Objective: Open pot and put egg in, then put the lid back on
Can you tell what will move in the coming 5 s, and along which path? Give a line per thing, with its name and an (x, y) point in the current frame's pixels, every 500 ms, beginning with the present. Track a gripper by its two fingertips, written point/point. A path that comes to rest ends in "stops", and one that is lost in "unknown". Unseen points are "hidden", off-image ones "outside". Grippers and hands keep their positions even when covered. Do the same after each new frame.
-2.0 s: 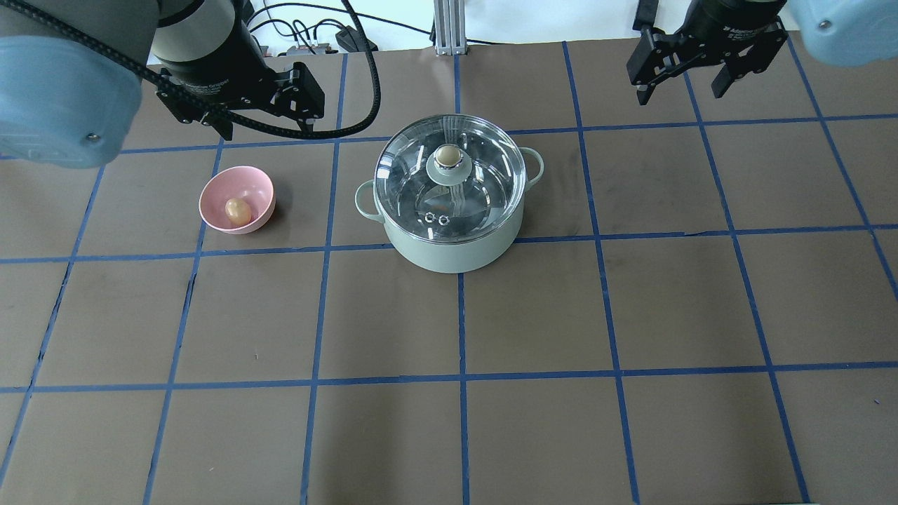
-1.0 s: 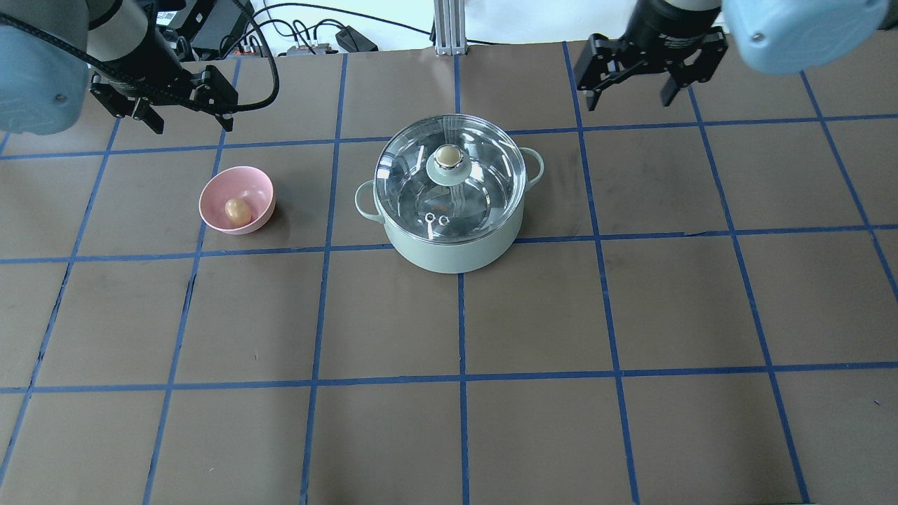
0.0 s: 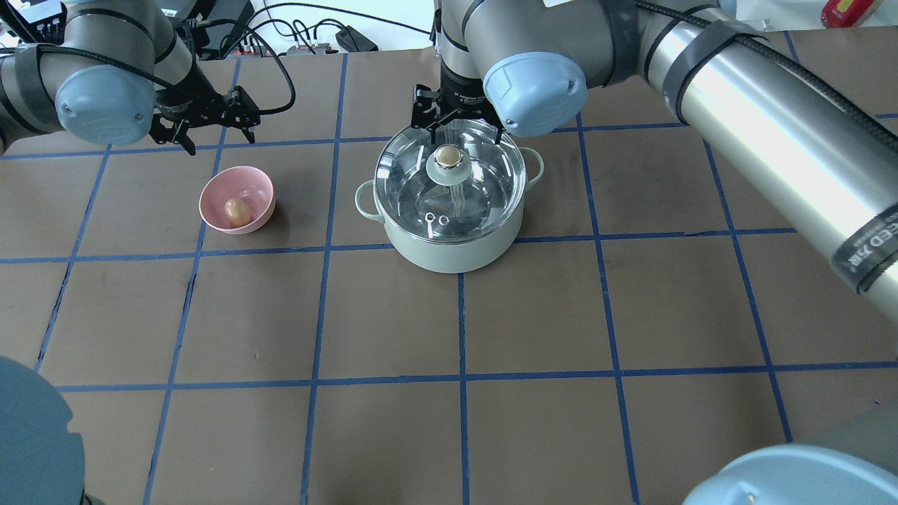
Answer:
glass pot lid with knob: (450, 177) (450, 177) (450, 177) (477, 168) (575, 139) (670, 111) (682, 122) stops
brown egg: (239, 210) (239, 210) (239, 210) (239, 210) (239, 210) (239, 210) (239, 210) (239, 211) (241, 210) (252, 178) (263, 146)
robot's left gripper: (197, 150)/(251, 139) (209, 159)/(260, 147) (204, 170)/(254, 159) (212, 189)/(260, 179) (214, 196)/(262, 188) (214, 205)/(261, 197) (218, 216)/(265, 208) (222, 220)/(266, 212) (232, 218)/(256, 214) (221, 207)/(245, 203) (218, 158)/(245, 156)
robot's right gripper: (424, 148)/(482, 147) (411, 169)/(466, 166) (424, 176)/(453, 173) (433, 154)/(464, 151) (537, 109)/(570, 105) (640, 101)/(673, 98) (653, 112)/(686, 108) stops

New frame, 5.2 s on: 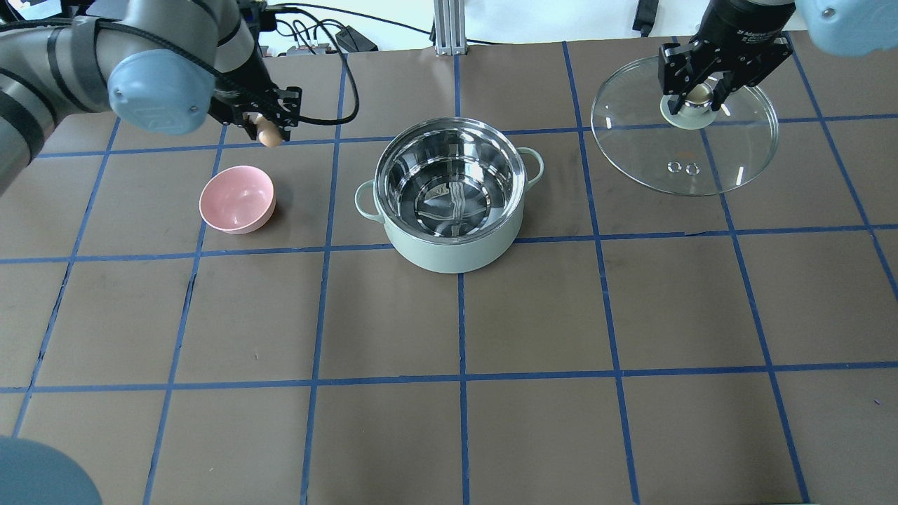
glass pot lid with knob: (685, 125) (683, 122) (680, 113) (675, 111) (668, 114) (662, 118) (662, 119) (661, 120) (661, 122) (661, 123) (652, 124)
brown egg: (268, 132) (384, 139) (449, 165) (453, 167) (452, 172) (453, 186) stops
robot's left gripper: (256, 136)/(284, 137) (383, 140)/(413, 143) (437, 172)/(466, 172) (440, 170)/(467, 167) (440, 181)/(466, 177) (441, 194)/(466, 190) (441, 199)/(466, 195) (440, 200)/(465, 196) (441, 199)/(466, 196) (433, 197)/(471, 192) (418, 167)/(468, 160)
robot's right gripper: (656, 113)/(689, 109) (655, 112)/(687, 108) (654, 103)/(686, 100) (649, 102)/(681, 99) (641, 104)/(673, 102) (639, 108)/(670, 105) stops

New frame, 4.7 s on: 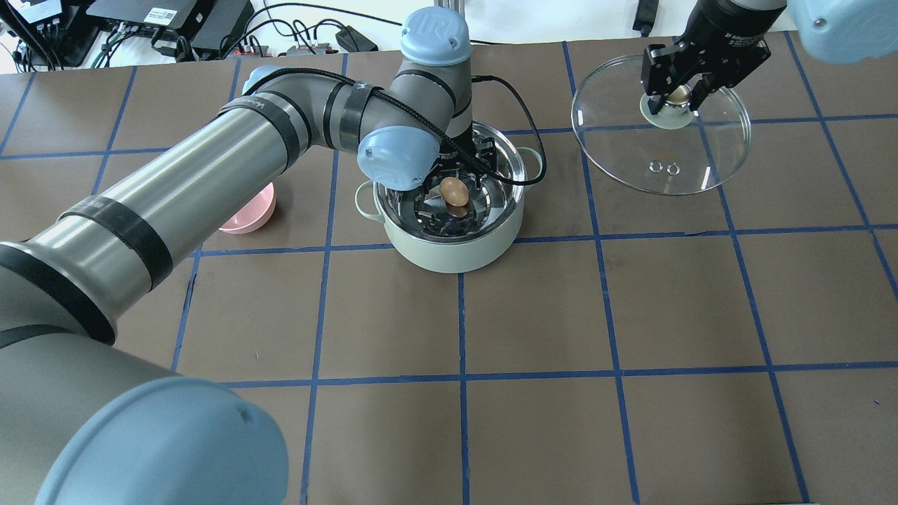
glass pot lid with knob: (661, 123) (646, 125) (599, 137) (531, 150) (487, 158) (457, 167) (453, 171) stops
robot's left gripper: (428, 189)/(475, 184) (394, 150)/(450, 140) (280, 115)/(343, 100) (162, 93)/(237, 80) (174, 100)/(249, 91) (198, 135)/(276, 130) (210, 141)/(286, 136) stops
robot's right gripper: (637, 113)/(668, 110) (634, 113)/(665, 110) (587, 122)/(618, 117) (505, 149)/(533, 139) (465, 149)/(492, 139) (438, 165)/(464, 155) (429, 175)/(455, 164) stops

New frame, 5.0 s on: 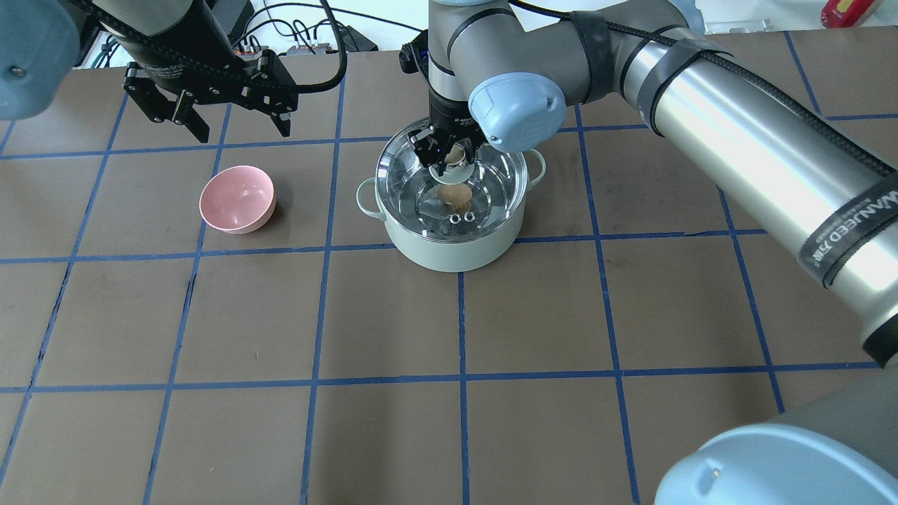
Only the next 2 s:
robot's right gripper: (430, 178)/(456, 167) (429, 179)/(455, 168) (420, 179)/(469, 159) (453, 156)/(511, 141) (562, 122)/(628, 119)

